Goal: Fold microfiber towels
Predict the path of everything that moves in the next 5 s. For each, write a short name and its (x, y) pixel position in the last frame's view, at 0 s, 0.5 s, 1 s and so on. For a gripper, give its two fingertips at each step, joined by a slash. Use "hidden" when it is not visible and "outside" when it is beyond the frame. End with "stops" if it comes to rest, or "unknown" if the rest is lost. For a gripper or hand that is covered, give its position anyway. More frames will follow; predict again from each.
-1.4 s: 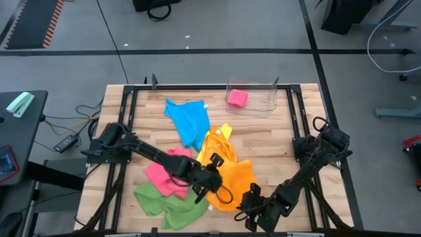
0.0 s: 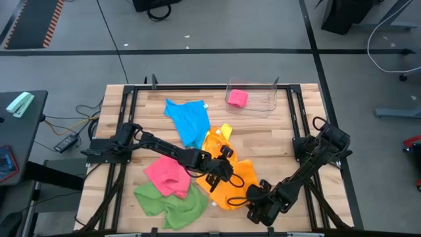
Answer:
robot's left gripper: (231, 165)/(230, 167) (233, 163)/(230, 169) (236, 162)/(233, 168) (216, 192)/(212, 194) (215, 189)/(208, 188) (218, 196)/(214, 195) (221, 196)/(219, 196) (216, 199)/(214, 199) (215, 199)/(215, 199) (227, 200)/(227, 201) (237, 203)/(237, 203)

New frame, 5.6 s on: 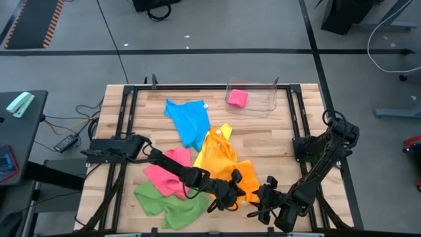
robot's left gripper: (245, 194)/(245, 194) (246, 190)/(246, 191) (246, 191)/(245, 191) (245, 191)/(245, 192) (246, 192)/(246, 192) (247, 191)/(244, 196) (235, 187)/(233, 192) (227, 189)/(225, 193) (221, 184)/(214, 185) (226, 186)/(220, 185) (229, 185)/(225, 185)
robot's right gripper: (250, 203)/(253, 193) (251, 205)/(253, 195) (246, 198)/(249, 190) (246, 195)/(248, 190) (245, 194)/(246, 192) (249, 199)/(249, 197) (250, 196)/(250, 194) (243, 194)/(244, 192) (244, 197)/(244, 195) (244, 198)/(245, 196) (245, 200)/(246, 198)

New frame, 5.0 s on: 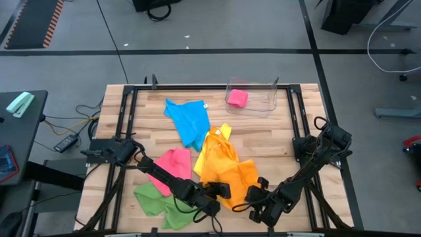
robot's left gripper: (229, 185)/(225, 185) (227, 186)/(226, 187) (218, 193)/(217, 195) (212, 200)/(211, 202) (212, 199)/(211, 200) (209, 209)/(208, 211) (210, 208)/(206, 215) (210, 210)/(205, 217) (214, 209)/(210, 216) (215, 205)/(212, 212) (215, 205)/(211, 212)
robot's right gripper: (245, 200)/(246, 198) (236, 211)/(236, 208) (226, 218)/(226, 206) (219, 224)/(219, 211) (217, 223)/(217, 211) (230, 225)/(229, 213) (237, 216)/(237, 204) (245, 203)/(245, 194) (257, 179)/(256, 172) (252, 193)/(253, 186) (249, 198)/(250, 191)

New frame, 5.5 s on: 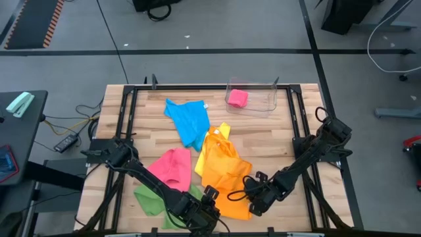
robot's left gripper: (214, 206)/(211, 212) (214, 206)/(211, 211) (214, 206)/(211, 211) (214, 206)/(211, 211) (215, 204)/(212, 211) (217, 194)/(215, 199) (212, 193)/(212, 194) (215, 194)/(215, 198) (217, 192)/(217, 200) (213, 194)/(213, 202) (218, 192)/(218, 200)
robot's right gripper: (248, 198)/(249, 194) (247, 199)/(247, 199) (250, 199)/(250, 198) (253, 191)/(253, 190) stops

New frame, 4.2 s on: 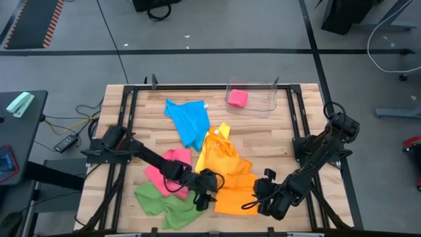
robot's left gripper: (217, 193)/(216, 202) (214, 193)/(214, 201) (221, 193)/(220, 201) (222, 190)/(222, 196) (222, 201)/(222, 202) (220, 208)/(219, 209) (219, 208)/(219, 209) (219, 208)/(219, 208) (219, 207)/(218, 208) (219, 207)/(218, 208) (217, 212)/(216, 213)
robot's right gripper: (252, 195)/(254, 188) (252, 194)/(253, 187) (252, 194)/(253, 187) (252, 194)/(253, 187) (244, 198)/(245, 190) (233, 200)/(232, 187) (236, 202)/(234, 190) (244, 206)/(243, 195) (247, 199)/(247, 192) (249, 212)/(249, 211) (252, 220)/(252, 220)

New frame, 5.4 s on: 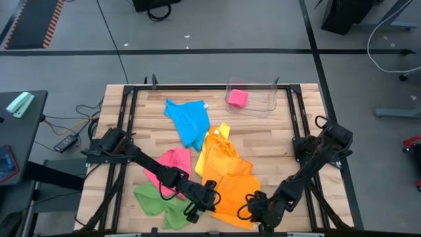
robot's left gripper: (216, 212)/(216, 212) (212, 217)/(211, 218) (216, 208)/(214, 213) (226, 201)/(224, 210) (233, 199)/(232, 207) (231, 201)/(230, 208) (232, 206)/(232, 207) (226, 214)/(226, 214) (220, 202)/(220, 203) (220, 199)/(219, 200) (219, 197)/(218, 204)
robot's right gripper: (251, 222)/(251, 221) (252, 234)/(252, 233) (251, 224)/(251, 223) (252, 222)/(252, 221) (252, 220)/(252, 219) (251, 219)/(251, 219) (251, 219)/(251, 218) (252, 219)/(252, 219) (252, 210)/(252, 209) (251, 211)/(251, 208) (254, 211)/(255, 203)

